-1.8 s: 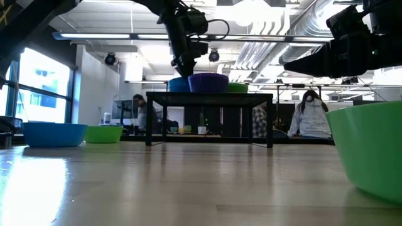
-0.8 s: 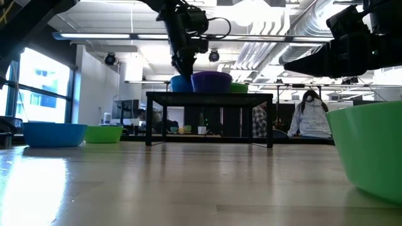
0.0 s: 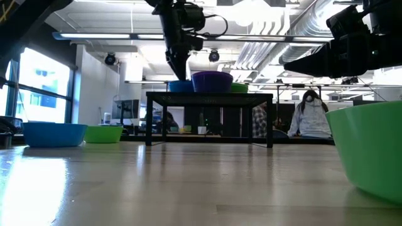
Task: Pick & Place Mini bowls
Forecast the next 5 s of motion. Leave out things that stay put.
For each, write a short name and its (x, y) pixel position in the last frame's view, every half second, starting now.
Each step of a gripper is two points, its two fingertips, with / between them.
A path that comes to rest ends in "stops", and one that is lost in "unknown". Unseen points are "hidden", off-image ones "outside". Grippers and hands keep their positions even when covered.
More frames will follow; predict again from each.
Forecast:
robot's left gripper: (182, 82)/(184, 82) (182, 82)/(182, 82) (182, 82)/(182, 82) (187, 76)/(187, 76) (182, 74)/(182, 74) (179, 81)/(179, 81) (178, 81)/(178, 81) (189, 63)/(189, 63) (194, 62)/(194, 62) (201, 59)/(201, 59) (178, 62)/(178, 62)
robot's right gripper: (284, 66)/(284, 66) (284, 66)/(284, 66) (284, 66)/(284, 66) (284, 67)/(284, 67) (284, 67)/(284, 67) (284, 67)/(284, 67) (284, 67)/(284, 67) (285, 69)/(285, 69) (287, 77)/(287, 77) stops

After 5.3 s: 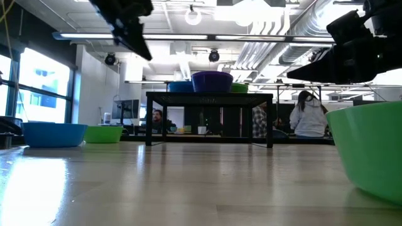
green mini bowl: (103, 134) (103, 134) (103, 134) (103, 134) (103, 134) (103, 134) (107, 106) (115, 75) (162, 64) (209, 96) (220, 108)
robot's left gripper: (152, 59)/(152, 59) (119, 86)/(119, 86) (108, 105)/(109, 105) (103, 121)/(107, 124) (105, 121)/(109, 124) (102, 132)/(104, 135) (105, 118)/(105, 118) (121, 67)/(121, 67) (172, 54)/(172, 54) (214, 94)/(214, 94) (226, 108)/(226, 108)
robot's right gripper: (288, 74)/(288, 74) (282, 57)/(282, 57) (277, 59)/(277, 59) stops

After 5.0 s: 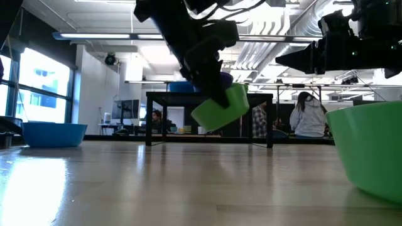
green mini bowl: (220, 108) (218, 115) (215, 126) (212, 135) (210, 136) (209, 138) (208, 138) (208, 138) (209, 138) (214, 138) (225, 89)
robot's left gripper: (226, 108)/(226, 108) (224, 110)/(224, 110) (223, 119)/(224, 119) (220, 104)/(221, 104) (223, 79)/(223, 79) (190, 68)/(190, 68) (154, 69)/(154, 69) (150, 71)/(150, 71) stops
robot's right gripper: (275, 59)/(275, 59) (276, 58)/(276, 58) (276, 55)/(276, 55) (276, 55)/(276, 55) (275, 59)/(275, 59) (275, 65)/(275, 65) (263, 69)/(263, 70) (239, 91)/(238, 90) (228, 135)/(222, 131) (222, 143)/(222, 143) (224, 88)/(224, 88)

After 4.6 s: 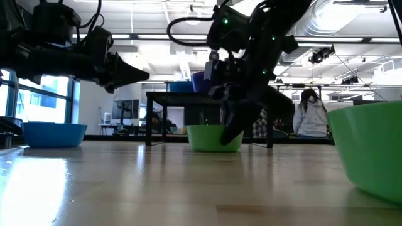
green mini bowl: (215, 138) (227, 77) (240, 16) (236, 52) (233, 76) (232, 82) (232, 86) stops
robot's right gripper: (222, 143)/(222, 142) (227, 67)/(227, 67) (235, 11)/(235, 11) (231, 54)/(231, 54) (228, 75)/(228, 75) (227, 83)/(227, 83) (229, 80)/(229, 80) (231, 67)/(231, 67) (229, 55)/(229, 55) (261, 48)/(261, 48) (344, 38)/(343, 40)

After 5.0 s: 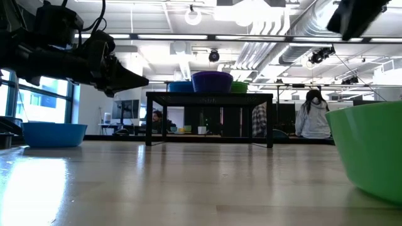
purple mini bowl: hidden hidden hidden hidden hidden hidden (253, 122) (247, 132) (243, 138) stops
robot's right gripper: (344, 38)/(343, 40) outside outside outside outside (393, 26)/(393, 27) (273, 108)/(273, 108) (264, 123)/(266, 124) (275, 113)/(280, 115) (276, 112)/(276, 112) (256, 105)/(257, 105)

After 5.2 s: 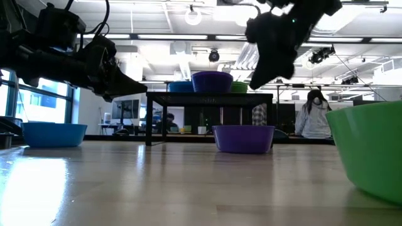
purple mini bowl: (244, 139) (244, 139) (243, 139) (242, 139) (241, 139) (241, 139) (241, 139) (241, 122) (219, 64) (214, 58) (212, 68)
robot's right gripper: (251, 89)/(251, 90) (243, 113)/(239, 112) (246, 139)/(243, 136) (248, 140)/(248, 139) (229, 62)/(229, 63) (271, 136)/(263, 131) (256, 144)/(253, 142) (249, 131)/(249, 131) (216, 41)/(215, 41) (206, 44)/(206, 44) (207, 66)/(207, 66)

